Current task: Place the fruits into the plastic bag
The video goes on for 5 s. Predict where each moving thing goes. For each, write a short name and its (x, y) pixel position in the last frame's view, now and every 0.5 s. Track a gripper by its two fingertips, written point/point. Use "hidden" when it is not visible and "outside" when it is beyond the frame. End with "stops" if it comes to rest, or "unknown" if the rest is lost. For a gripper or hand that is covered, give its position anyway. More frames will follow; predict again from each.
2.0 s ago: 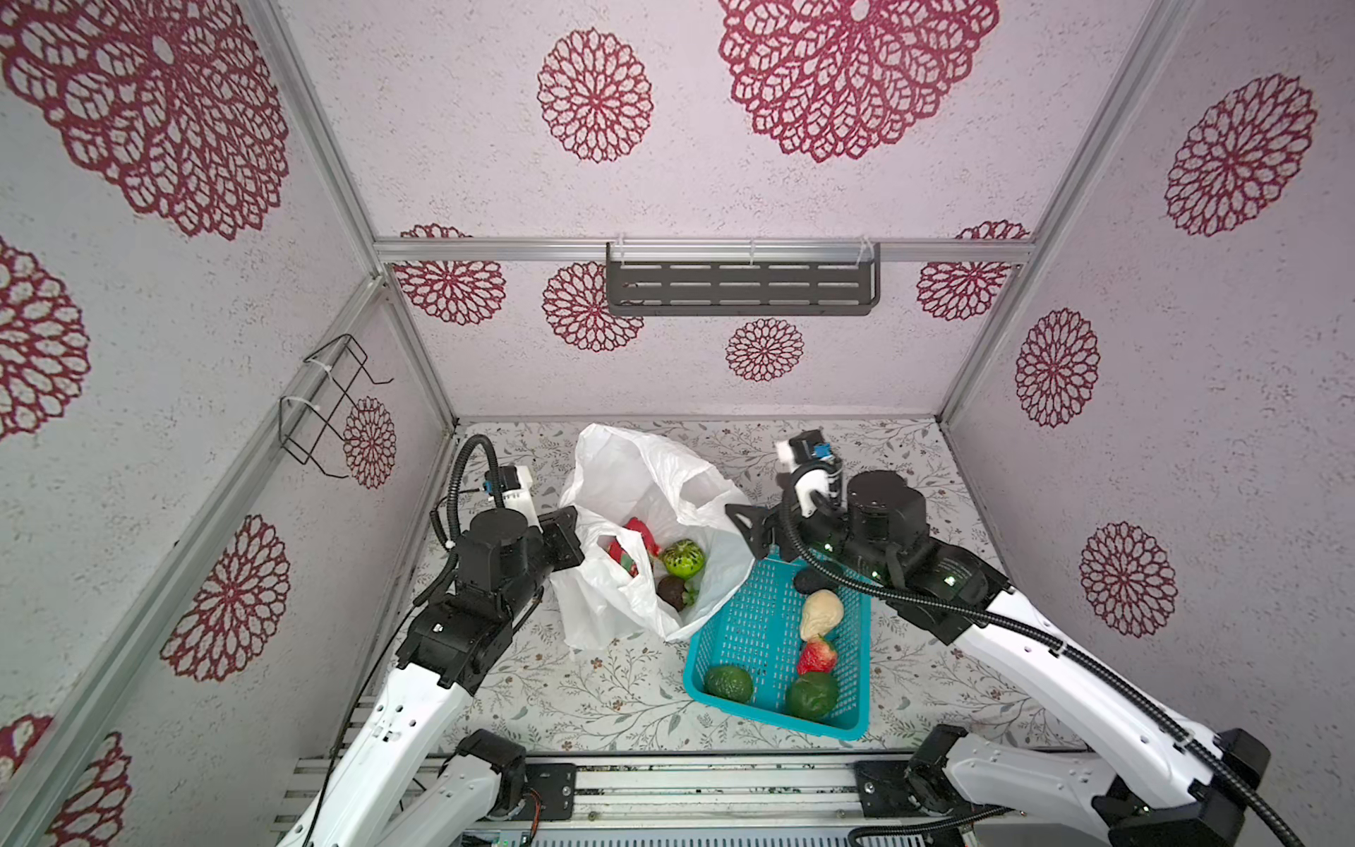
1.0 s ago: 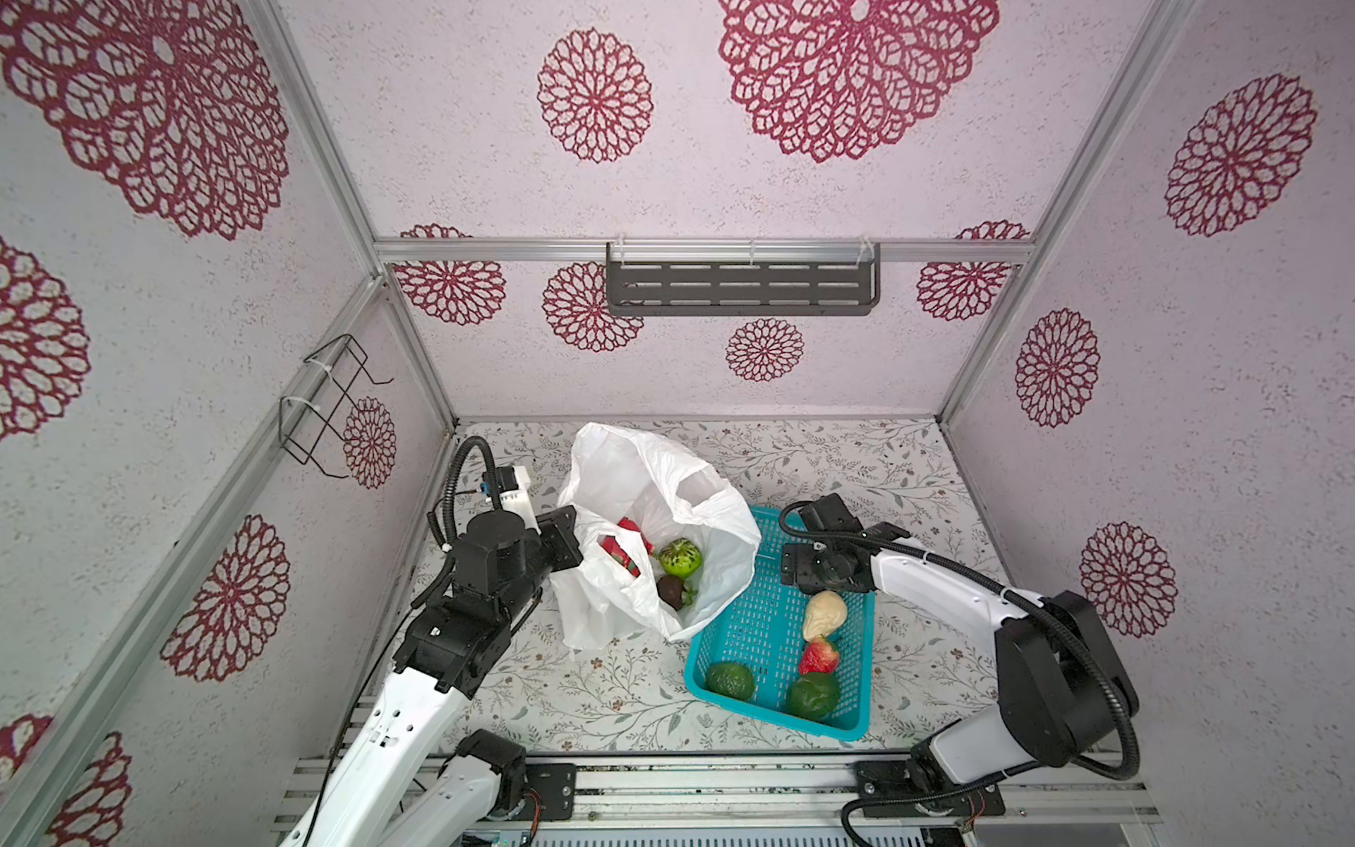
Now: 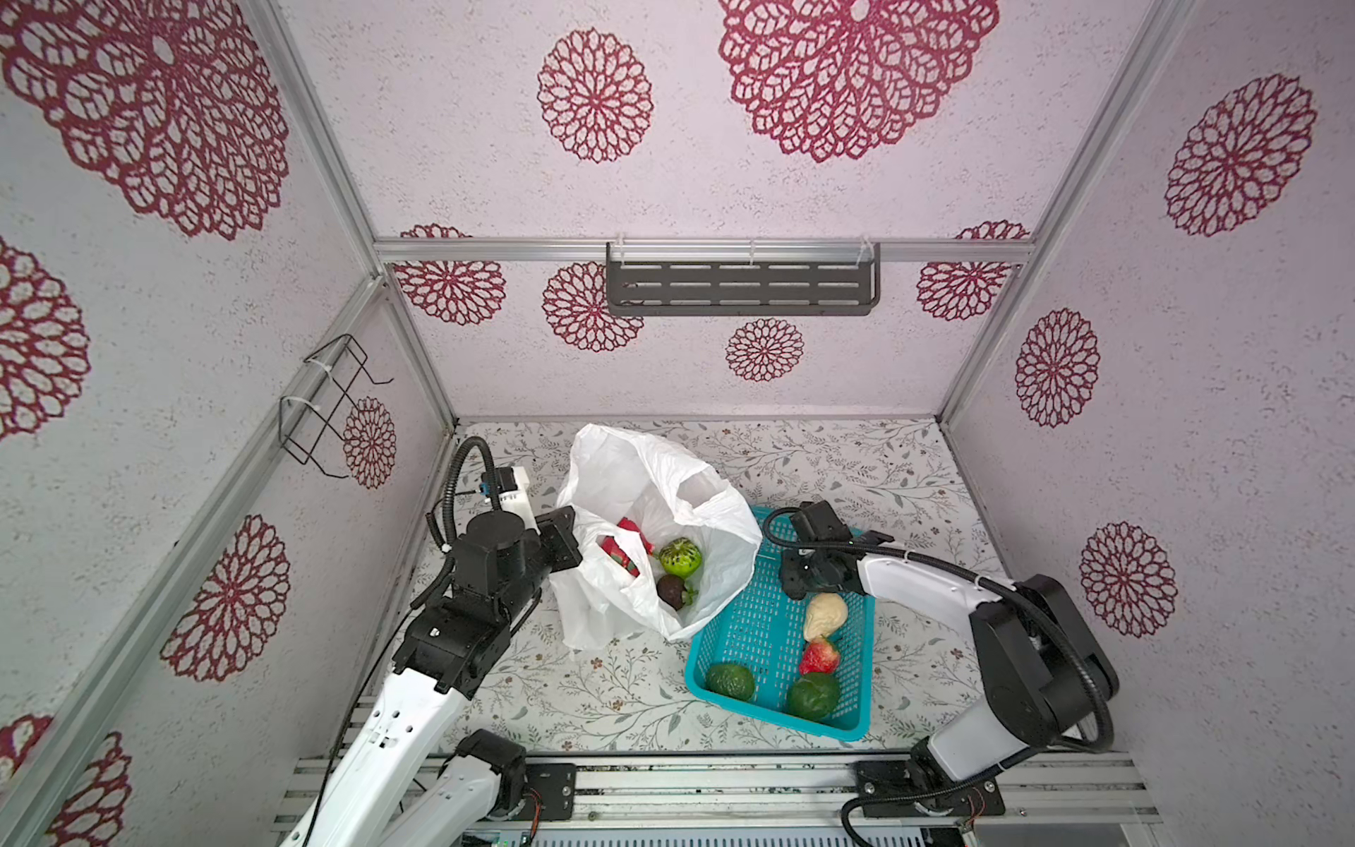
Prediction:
dark brown avocado: (798, 580) (749, 495) (706, 561) (686, 597) stops
beige pear: (824, 614) (824, 614) (824, 614) (824, 614) (824, 614) (824, 616) (818, 620) (794, 630) (791, 623) (762, 590) (713, 584)
robot's right gripper: (782, 574)/(808, 576) (735, 503)/(760, 494) (671, 586)/(690, 570) (675, 578)/(707, 552) (694, 540)/(731, 510) (785, 541)/(837, 539) (788, 605)/(840, 598) (769, 621)/(814, 613) (778, 626)/(805, 622) (755, 514)/(783, 508) (676, 578)/(698, 561)

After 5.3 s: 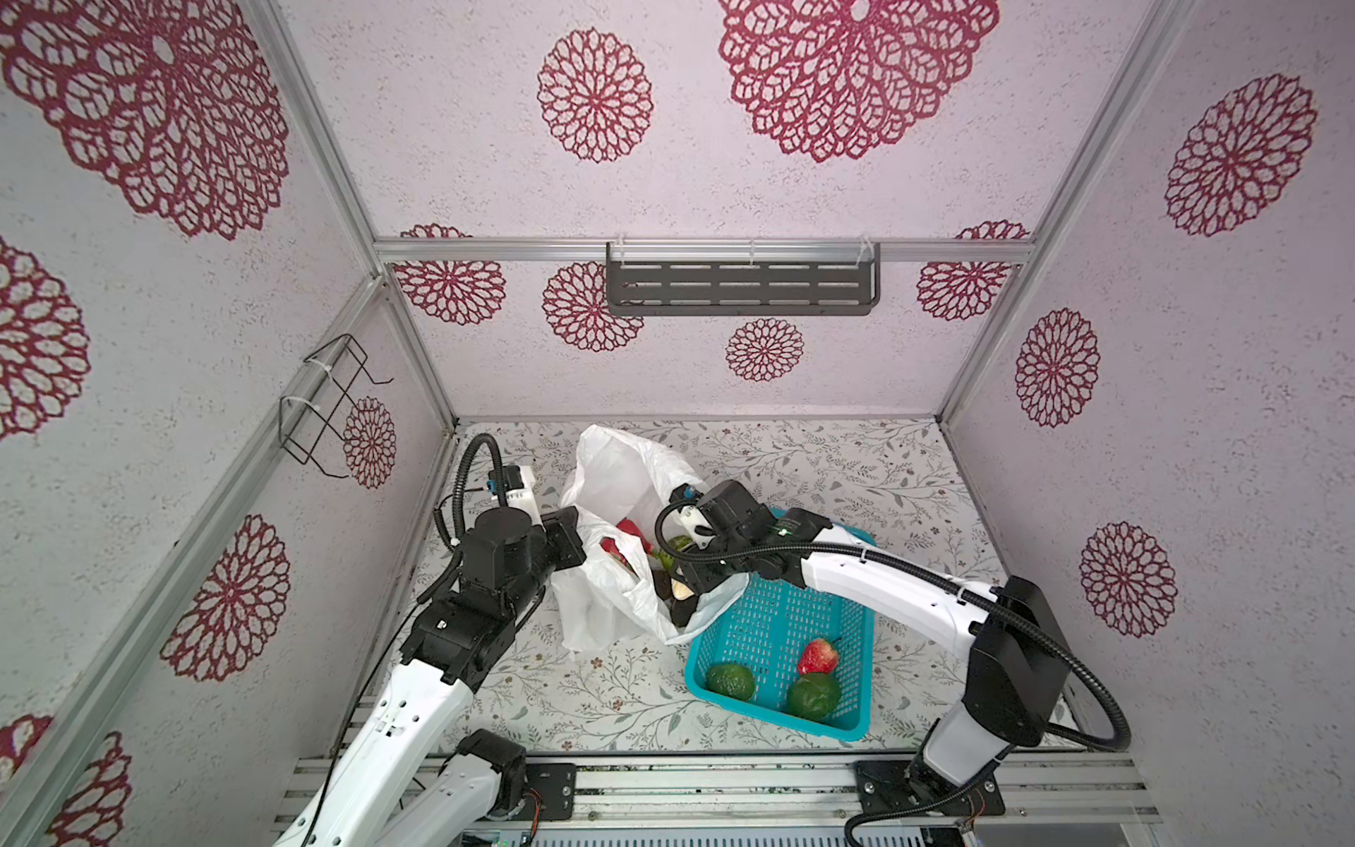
red strawberry: (817, 656) (817, 656) (817, 656) (817, 656) (817, 655) (793, 615) (727, 567) (693, 548) (691, 535) stops
robot's right gripper: (674, 573)/(697, 557) (665, 565)/(701, 540) (735, 557)/(783, 529) (777, 647)/(827, 625) (792, 668)/(837, 650) (787, 643)/(814, 635) (702, 545)/(724, 532) (679, 561)/(701, 549) (683, 540)/(722, 523) (755, 597)/(796, 578) (792, 693)/(848, 681)

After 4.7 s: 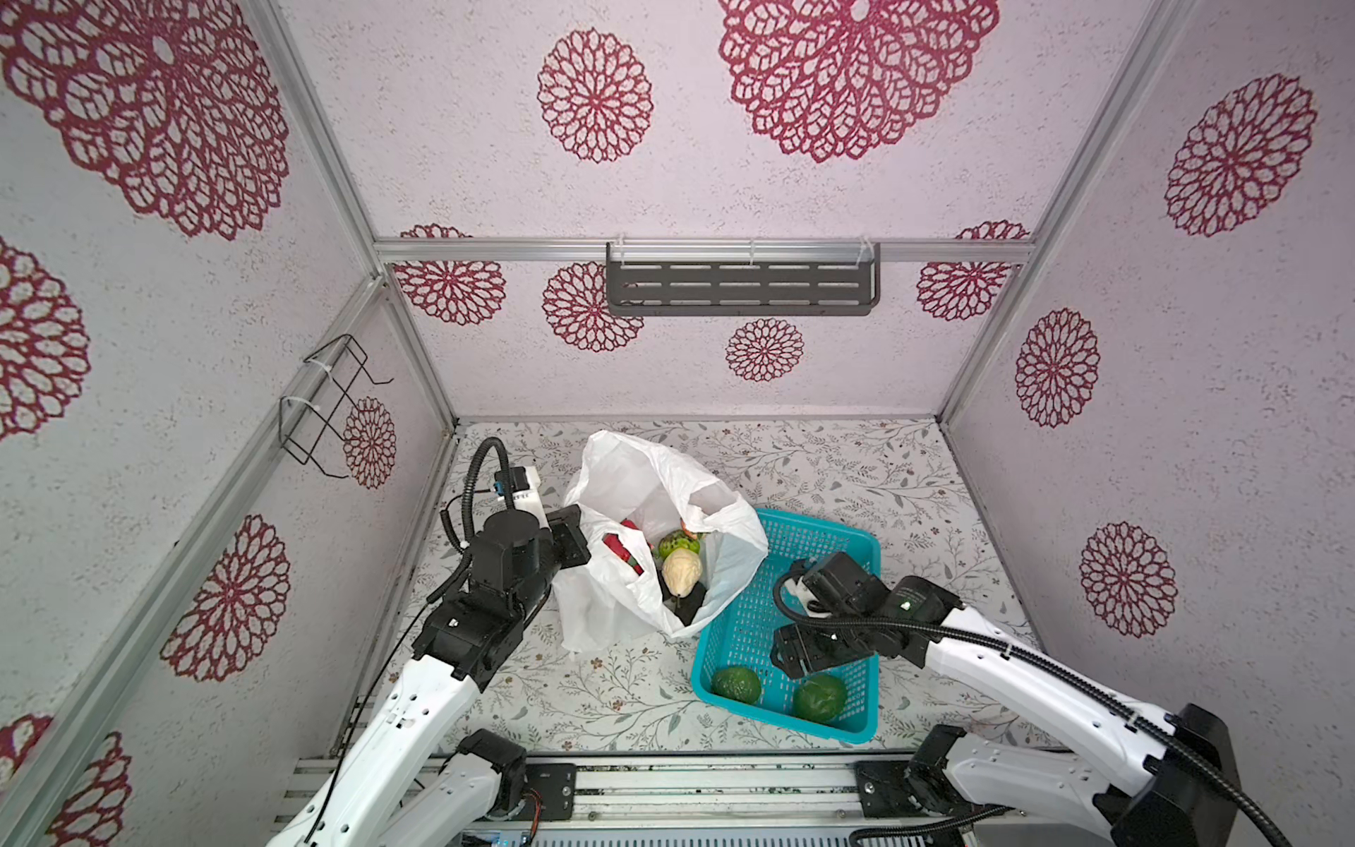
teal plastic basket: (792, 625) (805, 629) (809, 631) (809, 631) (809, 631) (809, 631) (809, 631) (809, 631) (798, 631) (764, 627) (763, 627)
large green avocado: (819, 697) (823, 703) (811, 677) (747, 595) (688, 544) (672, 541) stops
small green avocado: (735, 684) (751, 695) (756, 699) (756, 699) (756, 699) (756, 699) (756, 699) (756, 699) (743, 697) (718, 665) (715, 656)
robot's right gripper: (773, 660)/(821, 647) (796, 711)/(853, 700) (795, 709)/(843, 696) (725, 578)/(767, 561) (656, 549)/(696, 537) (657, 537)/(702, 521) (737, 611)/(779, 586) (752, 671)/(796, 644) (749, 713)/(786, 681) (725, 687)/(756, 659) (708, 649)/(745, 616)

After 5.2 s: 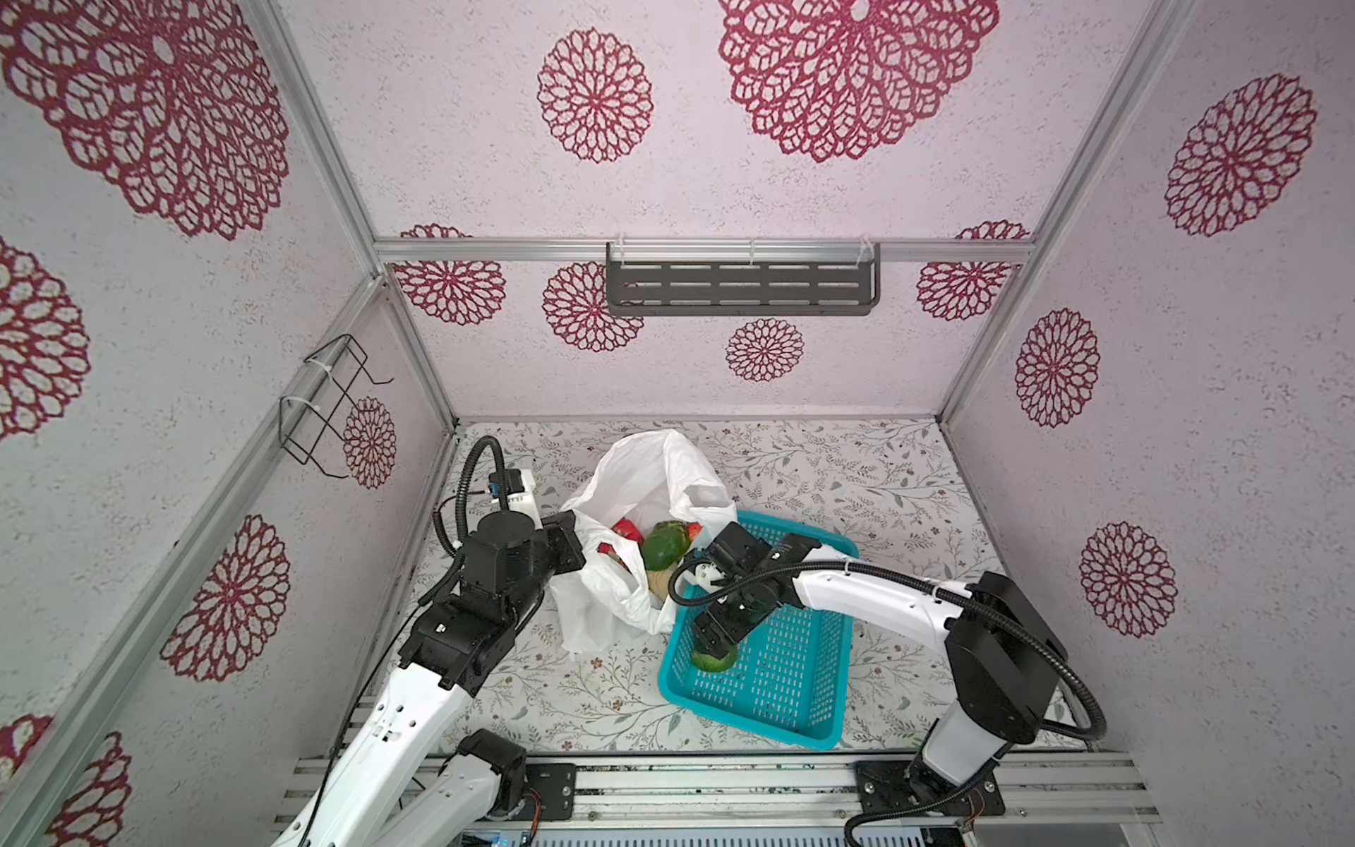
small green avocado: (714, 652) (725, 654) (735, 663) (736, 659) (733, 648) (718, 587) (653, 537) (650, 515) stops
robot's left gripper: (572, 516)/(573, 515) (568, 517)/(569, 517) (570, 514)/(571, 514) (570, 514)/(572, 514) (569, 516)/(570, 516) (570, 516)/(571, 516) (565, 518)/(566, 517) (570, 515)/(572, 515) (598, 489)/(600, 488) (583, 467)/(640, 460) (400, 570)/(459, 528)
robot's right gripper: (699, 649)/(735, 617) (700, 653)/(721, 633) (713, 669)/(747, 637) (724, 677)/(759, 647) (721, 665)/(746, 644) (701, 606)/(727, 583) (625, 544)/(651, 527) (624, 526)/(663, 507) (674, 492)/(718, 469) (865, 481)/(927, 497) (902, 558)/(964, 577)

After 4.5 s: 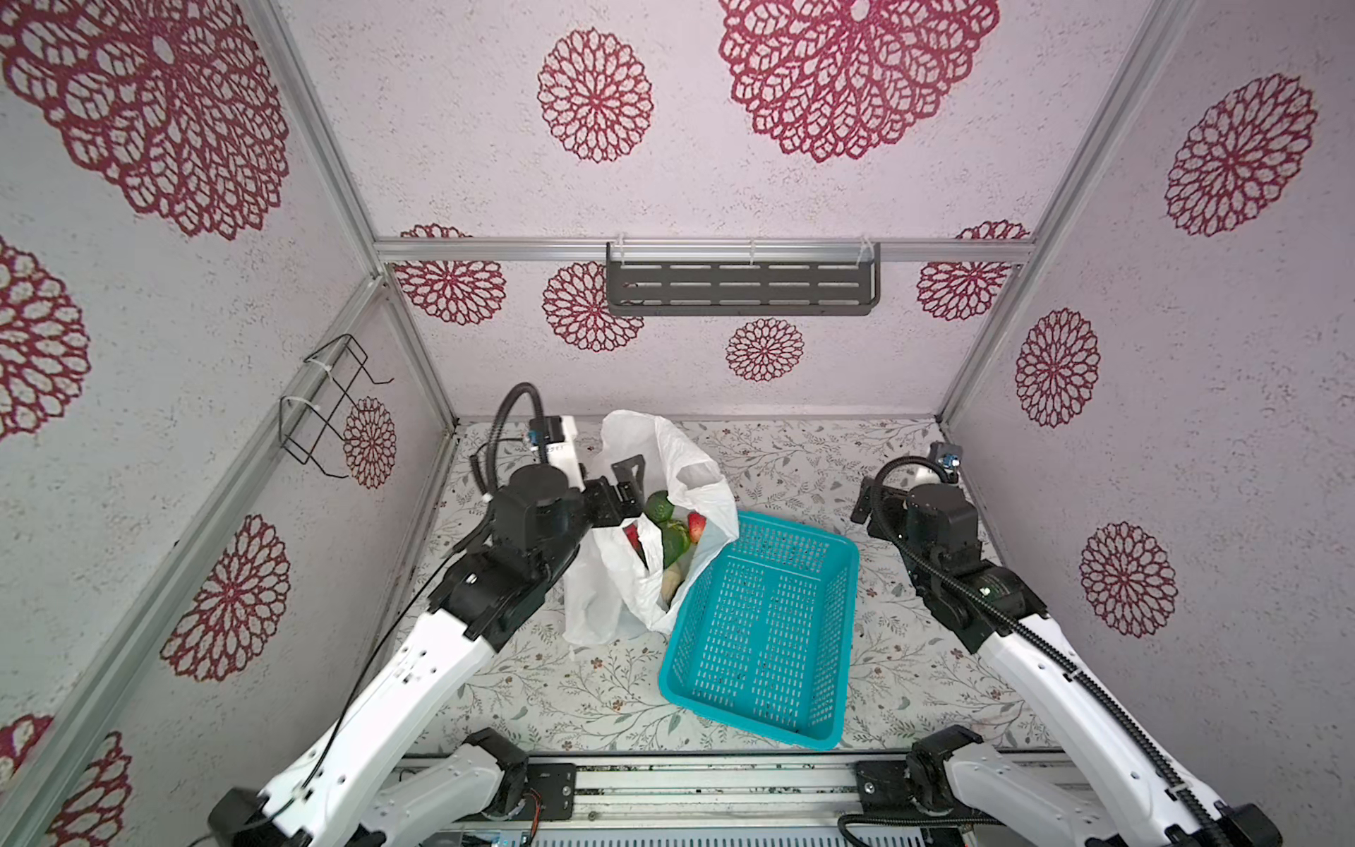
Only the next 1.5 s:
robot's left gripper: (584, 467)/(640, 460) (400, 569)/(459, 527) (416, 594)/(464, 560) (445, 546)/(496, 523)
robot's right gripper: (865, 481)/(927, 497) (902, 558)/(964, 577) (888, 545)/(946, 559) (884, 533)/(941, 544)

